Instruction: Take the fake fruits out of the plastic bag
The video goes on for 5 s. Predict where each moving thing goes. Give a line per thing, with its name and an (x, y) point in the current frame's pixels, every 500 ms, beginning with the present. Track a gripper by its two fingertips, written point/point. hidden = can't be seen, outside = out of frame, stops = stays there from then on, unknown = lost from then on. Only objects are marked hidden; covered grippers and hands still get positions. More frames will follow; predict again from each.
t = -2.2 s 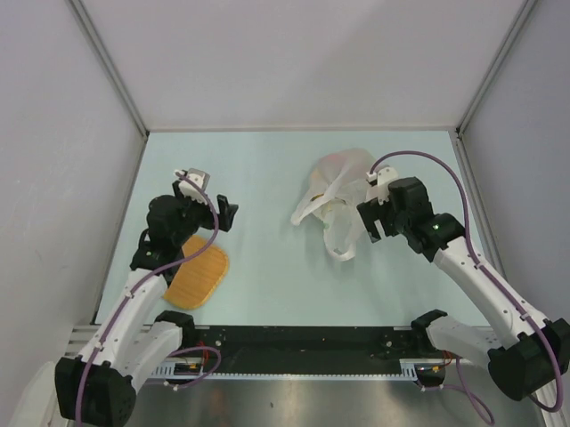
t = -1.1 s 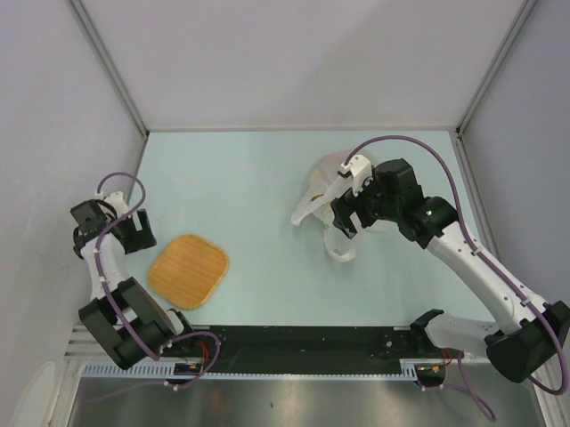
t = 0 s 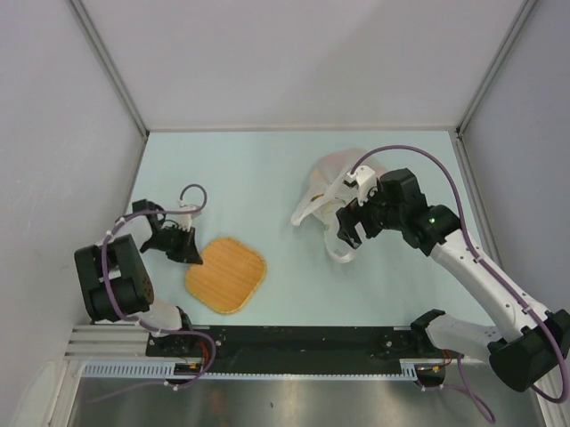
woven orange tray: (225, 275) (256, 273) (287, 271) (297, 266) stops
white plastic bag: (346, 196) (346, 196) (346, 196) (346, 196) (346, 196) (347, 194) (344, 183) (321, 157) (305, 147) (317, 182) (314, 189)
robot's left gripper: (200, 262)/(200, 262) (231, 245)/(231, 245) (255, 268)/(255, 268) (267, 269)/(270, 268) (255, 215)/(276, 220) (288, 204)/(302, 220) (309, 182)/(309, 182) (273, 84)/(273, 84) (262, 122)/(262, 122) (277, 194)/(277, 194) (277, 182)/(277, 182)
robot's right gripper: (338, 234)/(360, 214) (340, 233)/(362, 213) (343, 233)/(365, 215) (340, 232)/(362, 216) (336, 235)/(356, 215) (335, 271)/(340, 242) (361, 225)/(361, 225) (374, 110)/(374, 110) (400, 107)/(400, 107) (375, 223)/(389, 191) (336, 213)/(350, 192)

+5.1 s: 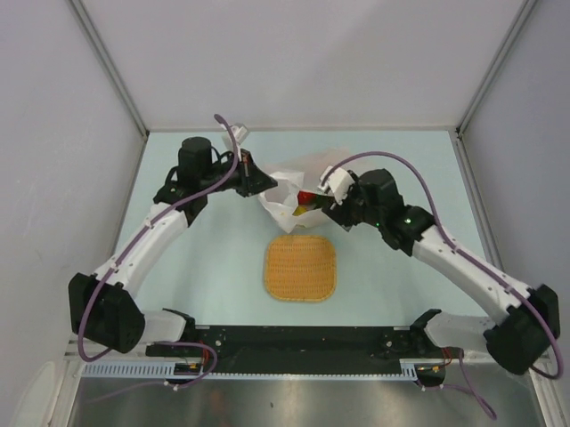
white plastic bag: (313, 189) (307, 181) (306, 184) (312, 204) (310, 202) (310, 200) (312, 201) (313, 202) (314, 201) (314, 204) (312, 207)
fake pineapple: (325, 191) (323, 180) (322, 177) (322, 194) (322, 198) (322, 199) (322, 201) (322, 202) (323, 202) (321, 204) (314, 208)
yellow-green fake mango: (301, 210) hidden hidden (289, 210) (289, 214) (289, 213) (289, 214) (289, 214) stops
red fake fruit: (305, 197) (289, 188) (276, 180) hidden (301, 195) (300, 195) (298, 197) hidden hidden (295, 195) (287, 194)
robot's left gripper: (276, 182)/(276, 182) (262, 165)/(262, 165) (258, 153)/(258, 153) (259, 176)/(259, 176) (259, 196)/(259, 196) (259, 189)/(259, 189) (261, 184)/(261, 184) (260, 179)/(260, 179) (262, 177)/(262, 177) (264, 172)/(264, 172) (264, 165)/(264, 165)
robot's right gripper: (333, 211)/(345, 192) (312, 195)/(316, 190) (318, 149)/(327, 142) (324, 234)/(332, 223) (348, 166)/(360, 158) (315, 190)/(326, 175) (312, 218)/(317, 204) (312, 209)/(314, 202) (318, 190)/(318, 190) (317, 196)/(317, 196) (291, 218)/(291, 218)

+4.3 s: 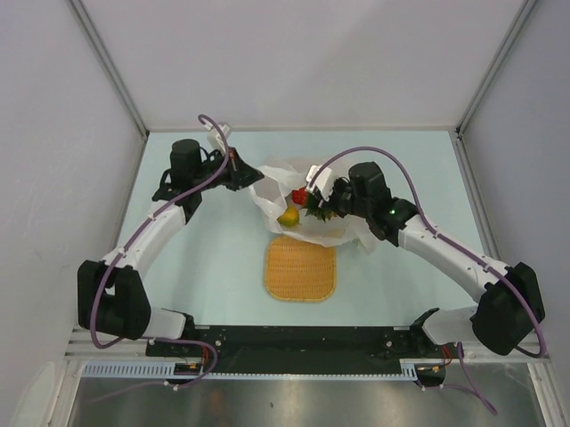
white plastic bag: (315, 202) (313, 206) (310, 210) (312, 211) (322, 188) (329, 193) (331, 198) (327, 201) stops
fake pineapple: (324, 202) (317, 206) (311, 210) (315, 212) (341, 175) (344, 202) (338, 211) (335, 216) hidden hidden (332, 225)
yellow-green fake mango: (288, 214) (286, 214) (283, 214) (286, 213) (304, 206) (307, 207) (311, 206) (312, 206) (311, 208) stops
red fake fruit: (299, 196) (291, 195) (282, 194) (283, 194) (291, 184) hidden hidden hidden hidden hidden hidden
robot's left gripper: (263, 174)/(263, 174) (264, 172)/(265, 172) (262, 158)/(262, 158) (258, 168)/(258, 168) (284, 140)/(284, 140) (309, 152)/(309, 152) (311, 153)/(311, 153) (311, 149)/(311, 149) (308, 157)/(308, 157) (303, 162)/(303, 162) (302, 161)/(302, 161)
robot's right gripper: (320, 196)/(320, 196) (301, 205)/(301, 205) (303, 203)/(303, 203) (313, 203)/(313, 203) (342, 166)/(342, 166) (342, 197)/(342, 197) (339, 186)/(354, 169) (334, 217)/(335, 214) (326, 221)/(329, 214) (318, 237)/(322, 222) (325, 221)/(325, 221)

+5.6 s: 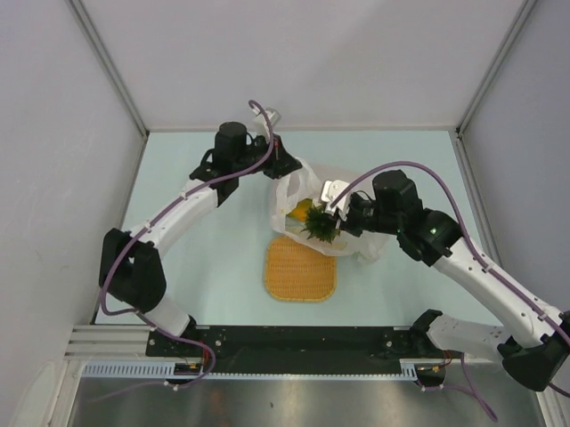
white plastic bag: (328, 211) (322, 206) (323, 194) (324, 199) (324, 202) (325, 202) (325, 194) (325, 180) (328, 168) (352, 163) (345, 170)
fake pineapple: (322, 223) (291, 250) (284, 255) (285, 254) (291, 252) (302, 248) (311, 246) (316, 243) (320, 241) stops
round green fake fruit: hidden hidden (314, 189) (314, 189) (312, 189) (312, 189) (313, 188) hidden hidden hidden (343, 172)
robot's left gripper: (302, 165)/(302, 165) (302, 135)/(302, 135) (301, 119)/(301, 119) (300, 126)/(300, 126) (301, 129)/(301, 129) (302, 136)/(302, 136) (302, 135)/(302, 135) (296, 151)/(296, 151) (310, 106)/(310, 106) (317, 131)/(317, 131) (310, 160)/(310, 160)
robot's right gripper: (324, 215)/(324, 215) (292, 237)/(292, 237) (285, 242)/(285, 242) (284, 240)/(286, 230) (291, 240)/(294, 218) (311, 198)/(315, 193) (315, 202)/(318, 199) (341, 199)/(354, 190) (378, 175)/(395, 171) (439, 181)/(456, 183) (370, 200)/(382, 193)

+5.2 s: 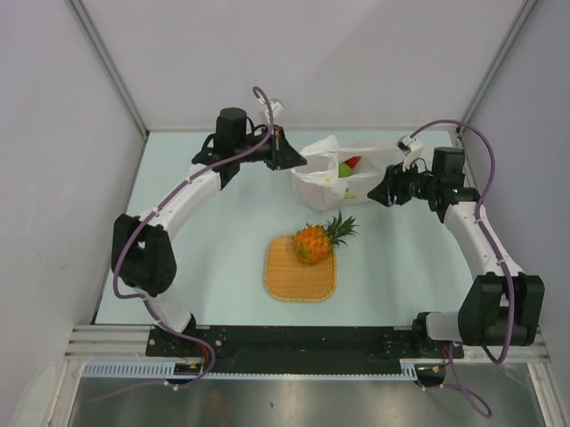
white plastic bag: (343, 173) (345, 177) (354, 187) (353, 187) (351, 186) (353, 185) (352, 182) (350, 178) (348, 175) (347, 174) (355, 169)
yellow-green fake mango: hidden hidden (346, 191) (345, 191) (343, 190) (344, 188) (347, 183) (351, 179) (353, 179) (335, 205) (290, 234)
robot's left gripper: (307, 161)/(307, 161) (304, 165)/(304, 165) (300, 174)/(300, 174) (298, 182)/(298, 182) (300, 180)/(300, 180) (301, 180)/(301, 180) (301, 180)/(301, 180) (311, 191)/(311, 191) (312, 188)/(312, 188) (312, 167)/(312, 167) (302, 157)/(302, 157)
robot's right gripper: (369, 194)/(378, 189) (354, 174)/(354, 174) (349, 219)/(349, 219) (341, 194)/(361, 185) (346, 199)/(354, 194) (358, 184)/(361, 182) (341, 189)/(363, 188) (334, 180)/(348, 181) (357, 167)/(368, 165) (335, 206)/(341, 191) (279, 248)/(283, 232)

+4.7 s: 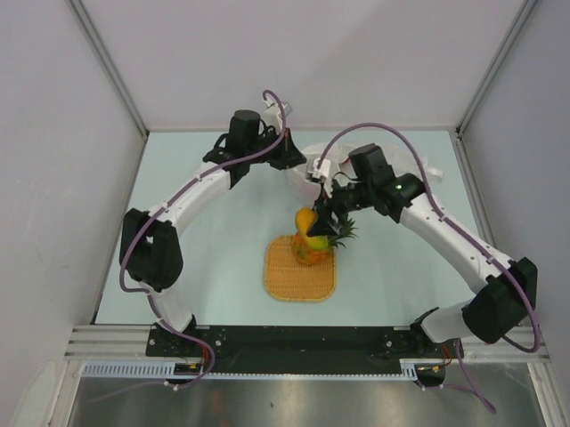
white plastic bag: (352, 173) (358, 167) (355, 166) (354, 166) (354, 168) (354, 169) (354, 170) (353, 173) (347, 183) (338, 194) (338, 187)
fake pineapple: (318, 243) (318, 243) (317, 244) (317, 245) (317, 246) (317, 246) (317, 246) (316, 247) (314, 251) (312, 256) (311, 255)
yellow-green fake mango: (311, 229) (274, 238) (267, 251) (269, 253) (270, 253) (274, 254) (280, 256) (281, 258) (278, 262) (273, 273) (276, 275)
robot's left gripper: (306, 160)/(306, 160) (303, 155)/(303, 155) (295, 154)/(295, 154) (293, 157)/(293, 157) (293, 159)/(293, 159) (294, 160)/(294, 160) (295, 161)/(295, 161) (294, 162)/(294, 162) (287, 156)/(287, 156) (280, 186)/(280, 186) (272, 183)/(272, 183)
robot's right gripper: (308, 231)/(311, 215) (267, 239)/(273, 224) (260, 248)/(270, 234) (262, 250)/(273, 236) (263, 250)/(274, 237) (267, 251)/(279, 239) (264, 254)/(282, 235) (265, 217)/(277, 198) (335, 161)/(335, 161) (337, 219)/(337, 219) (327, 190)/(342, 181)

